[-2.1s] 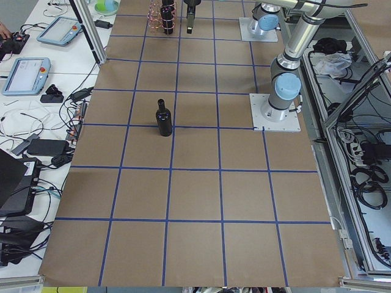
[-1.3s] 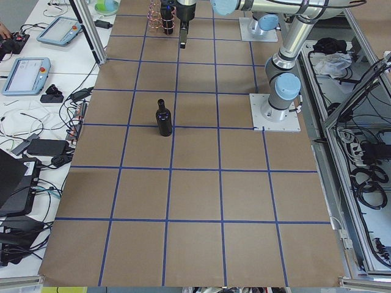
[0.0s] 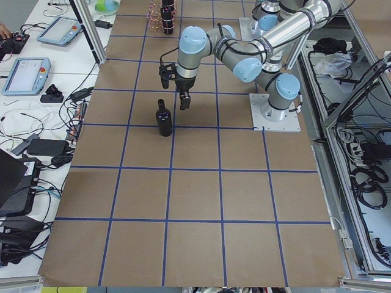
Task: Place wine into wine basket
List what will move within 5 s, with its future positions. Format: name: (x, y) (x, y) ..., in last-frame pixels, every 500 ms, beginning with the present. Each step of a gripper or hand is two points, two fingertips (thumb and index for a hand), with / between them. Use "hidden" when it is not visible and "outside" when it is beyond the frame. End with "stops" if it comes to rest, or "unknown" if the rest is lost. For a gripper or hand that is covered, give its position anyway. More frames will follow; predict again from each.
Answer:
dark wine bottle: (164, 120) (164, 120) (164, 120) (164, 120) (164, 120) (164, 119) (165, 117) (169, 101) (181, 78) (194, 57) (202, 54)
robot's left gripper: (183, 109)/(179, 92) (174, 108)/(173, 91) (166, 109)/(166, 93) (163, 114)/(163, 98) (160, 113)/(160, 101) (159, 110)/(159, 103) (160, 108)/(160, 103) (164, 90)/(164, 85) (179, 61)/(178, 57) (197, 43)/(194, 40) (204, 42)/(200, 39)

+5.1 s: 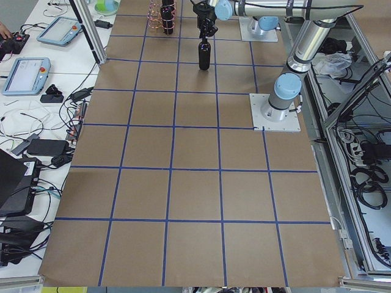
robot's left gripper: (204, 42)/(201, 39) (207, 43)/(203, 40) (208, 43)/(204, 40) (209, 43)/(205, 41) (214, 45)/(207, 41) (211, 38)/(201, 30) (197, 38)/(190, 28) (189, 46)/(188, 34) (190, 45)/(190, 33) (192, 46)/(193, 33) (194, 45)/(195, 33)
robot's right gripper: outside outside outside outside outside outside outside outside (196, 9)/outside (201, 26)/(201, 16) (204, 35)/(204, 24)

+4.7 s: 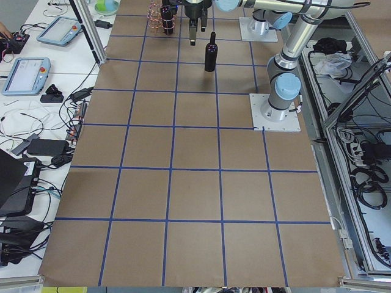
dark wine bottle: (211, 54) (211, 54) (211, 54) (211, 54) (211, 54) (211, 54) (211, 54) (211, 54) (208, 52) (202, 43) hidden
robot's left gripper: (193, 45)/(194, 33) (195, 45)/(195, 33) (197, 46)/(197, 34) (199, 46)/(199, 34) (201, 48)/(199, 37) stops
robot's right gripper: (203, 31)/(202, 21) (206, 37)/(206, 26) (206, 40)/(207, 30) (207, 44)/(207, 35) (209, 45)/(209, 37) (210, 46)/(211, 38) (212, 47)/(213, 40) (214, 46)/(214, 42) (211, 43)/(212, 39) (202, 24)/(202, 21) outside

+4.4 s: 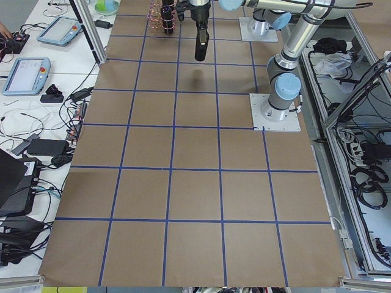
dark wine bottle: (202, 43) hidden hidden hidden hidden hidden hidden hidden (168, 4) (168, 6) (168, 8)
robot's right gripper: (203, 27)/(203, 24) outside outside outside outside outside outside outside outside outside outside

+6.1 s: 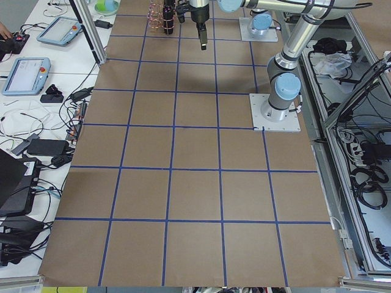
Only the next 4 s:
human hand: (6, 39)/(12, 37) (6, 39)/(12, 37) (6, 39)/(12, 37) (6, 39)/(12, 37) (6, 39)/(12, 37) (6, 39)/(12, 37) (6, 39)/(12, 37) (10, 35)/(17, 31) (12, 34)/(17, 31)

